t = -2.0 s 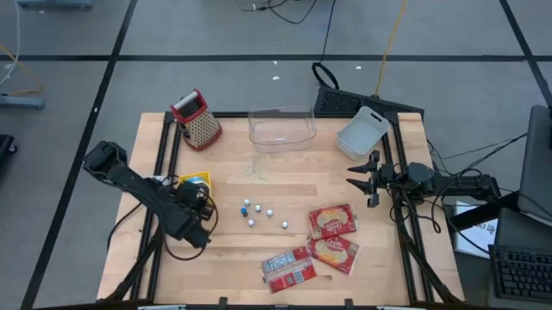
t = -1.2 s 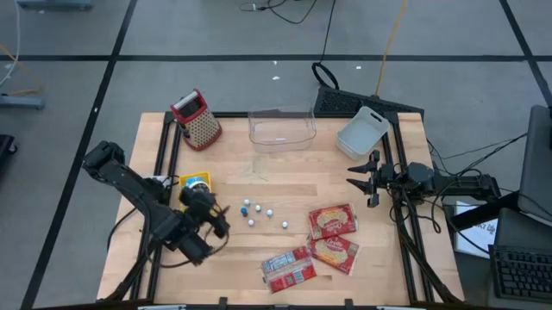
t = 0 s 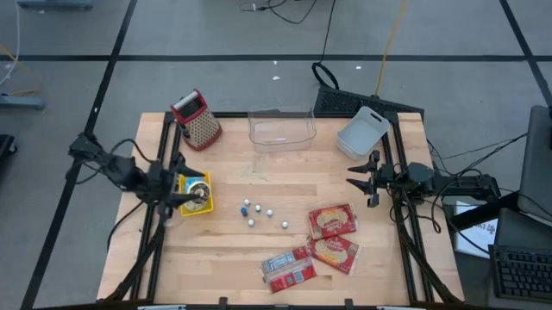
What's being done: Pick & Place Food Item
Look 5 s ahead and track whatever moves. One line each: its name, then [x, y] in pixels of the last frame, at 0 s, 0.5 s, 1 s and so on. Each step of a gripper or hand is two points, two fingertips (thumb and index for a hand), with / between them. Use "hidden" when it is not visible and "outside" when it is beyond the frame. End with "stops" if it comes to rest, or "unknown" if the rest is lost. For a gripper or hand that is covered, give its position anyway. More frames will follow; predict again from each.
red popcorn packet: [333, 221] [333, 221] [333, 221] [333, 221] [333, 221] [333, 221] [333, 221] [332, 221] [330, 221] [329, 220] [313, 204]
robot's left gripper: [205, 176]/[201, 196] [205, 180]/[201, 198] [209, 194]/[203, 211] [214, 183]/[211, 199] [217, 176]/[215, 191] stops
robot's right gripper: [347, 180]/[347, 172] [347, 180]/[347, 172] [347, 180]/[347, 172] [347, 179]/[348, 170] [348, 176]/[348, 169] [348, 193]/[345, 186] [321, 218]/[321, 202] [317, 225]/[316, 211] [313, 223]/[313, 212] [313, 215]/[313, 214] [308, 202]/[308, 202]

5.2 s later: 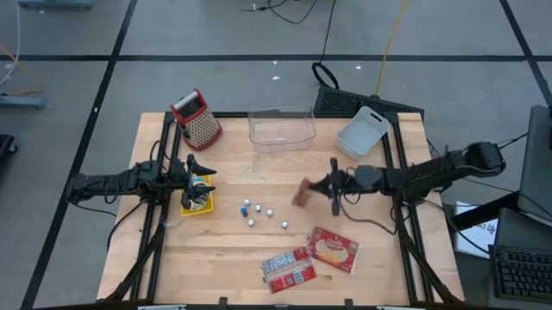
red popcorn packet: [303, 193] [303, 178] [304, 171] [304, 171] [303, 171] [302, 171] [298, 184] [293, 163] [275, 136] [261, 124] [262, 131]
clear plastic container: [282, 129] [282, 129] [282, 129] [282, 129] [282, 129] [282, 129] [282, 129] [282, 129] [281, 129] [277, 131] [272, 133]
robot's right gripper: [307, 184]/[307, 184] [311, 150]/[311, 150] [312, 189]/[311, 182] [324, 184]/[322, 172] [322, 178]/[320, 171] [319, 178]/[319, 178] [308, 172]/[308, 172] [309, 144]/[309, 144] [287, 115]/[287, 115] [273, 111]/[273, 111] [274, 117]/[274, 117]

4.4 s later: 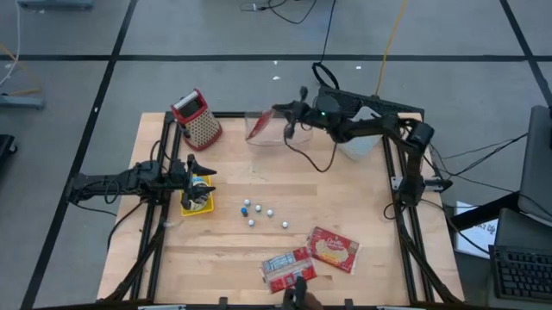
red popcorn packet: [260, 123] [261, 129] [263, 133] [276, 129] [279, 139] [281, 137] [282, 135] stops
clear plastic container: [279, 130] [273, 133] [268, 135] [268, 135] [268, 135] [272, 135] [276, 134] stops
human hand: [302, 307]/[306, 294] [303, 306]/[307, 295] [305, 305]/[310, 294] [316, 307]/[319, 299] outside outside outside outside outside outside outside
robot's right gripper: [273, 107]/[273, 107] [273, 115]/[273, 115] [281, 120]/[281, 120] [286, 114]/[289, 108] [292, 133]/[295, 123] [276, 172]/[276, 162] [272, 163]/[275, 154] [270, 154]/[274, 146] [269, 153]/[273, 145] [301, 189]/[302, 180] [343, 243]/[346, 237]

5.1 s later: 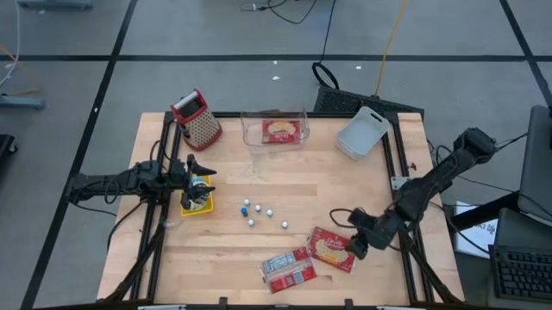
red popcorn packet: [334, 250] [334, 250] [334, 250] [334, 250] [334, 250] [334, 250] [334, 251] [333, 250] [332, 250] [325, 240] [323, 212]
robot's right gripper: [345, 250]/[349, 245] [352, 248]/[357, 245] [357, 242]/[363, 240] [355, 244]/[361, 242] [352, 247]/[358, 245] [351, 249]/[357, 246] [351, 252]/[357, 249] [349, 249]/[354, 247] [351, 248]/[352, 247] [340, 236]/[340, 236] [334, 218]/[334, 218]

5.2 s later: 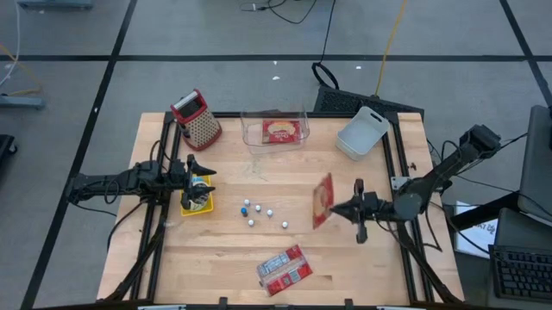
red popcorn packet: [323, 201] [317, 148] [312, 121] [271, 118] [272, 124] [267, 126] stops
robot's right gripper: [331, 206]/[331, 206] [321, 151]/[321, 151] [311, 117]/[311, 117] [266, 114]/[266, 114] [265, 119]/[265, 119] [266, 115]/[266, 115] [268, 125]/[268, 125] [274, 123]/[274, 123] [279, 117]/[279, 117] [282, 116]/[282, 115] [281, 117]/[285, 112]

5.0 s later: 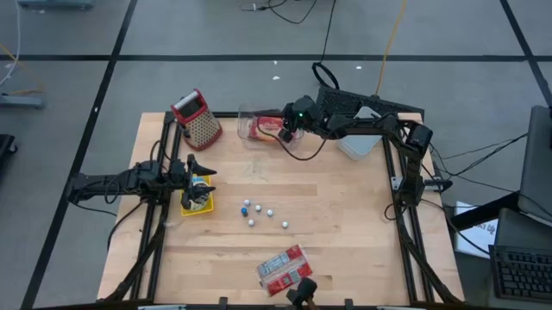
robot's right gripper: [281, 117]/[285, 112] [276, 118]/[281, 111] [273, 147]/[276, 138] [277, 205]/[276, 194] [296, 253]/[292, 242] [311, 271]/[304, 254] [306, 272]/[300, 258] [302, 266]/[298, 255] [302, 263]/[301, 261] [302, 262]/[302, 262] [306, 267]/[306, 267]

